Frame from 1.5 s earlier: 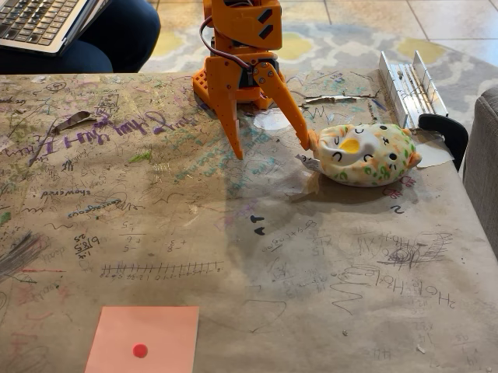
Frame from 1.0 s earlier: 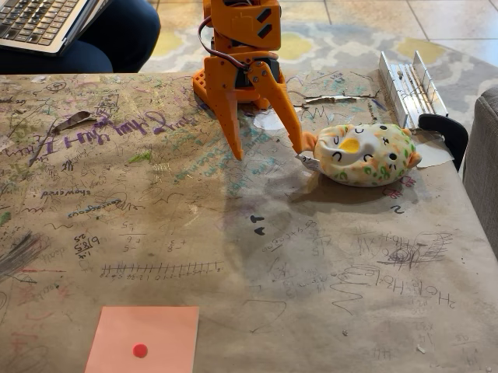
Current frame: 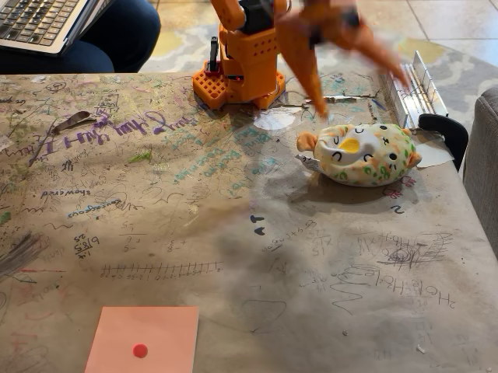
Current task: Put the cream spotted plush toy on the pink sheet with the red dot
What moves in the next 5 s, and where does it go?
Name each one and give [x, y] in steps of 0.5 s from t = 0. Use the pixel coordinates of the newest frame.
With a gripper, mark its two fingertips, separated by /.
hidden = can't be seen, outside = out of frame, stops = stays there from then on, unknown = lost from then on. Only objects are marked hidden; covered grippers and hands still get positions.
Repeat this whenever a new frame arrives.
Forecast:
cream spotted plush toy: [363, 155] [363, 154] [363, 153] [364, 153] [366, 154] [366, 153] hidden hidden hidden [163, 215] [163, 215]
orange robot gripper: [324, 118]/[408, 85] [321, 123]/[407, 106] [319, 128]/[405, 127] [318, 135]/[401, 152] [329, 141]/[393, 172] [342, 141]/[388, 173] outside outside outside [116, 197]/[108, 251] [161, 169]/[190, 203]

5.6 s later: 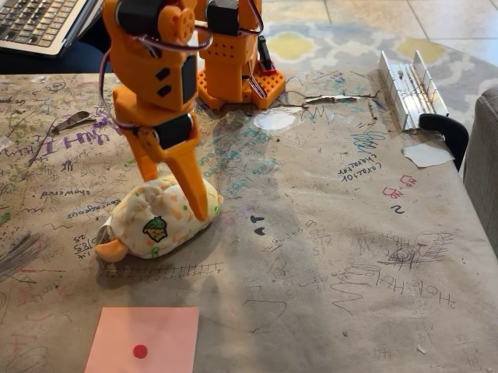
cream spotted plush toy: [163, 215] [161, 216] [159, 214] [169, 182] [230, 87] hidden [201, 140] [216, 203] [216, 203] [216, 203] hidden
orange robot gripper: [150, 183]/[202, 220] [128, 197]/[206, 219] [133, 194]/[215, 208] [159, 161]/[179, 188] [226, 74]/[240, 93] outside [161, 118]/[168, 151] [141, 197]/[175, 237] [190, 171]/[249, 191] [181, 189]/[241, 220] outside

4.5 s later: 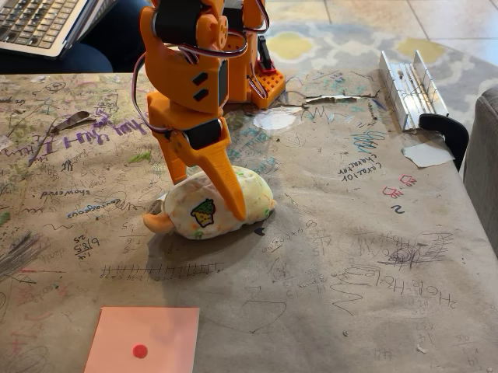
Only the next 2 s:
cream spotted plush toy: [216, 203] hidden hidden hidden [105, 27]

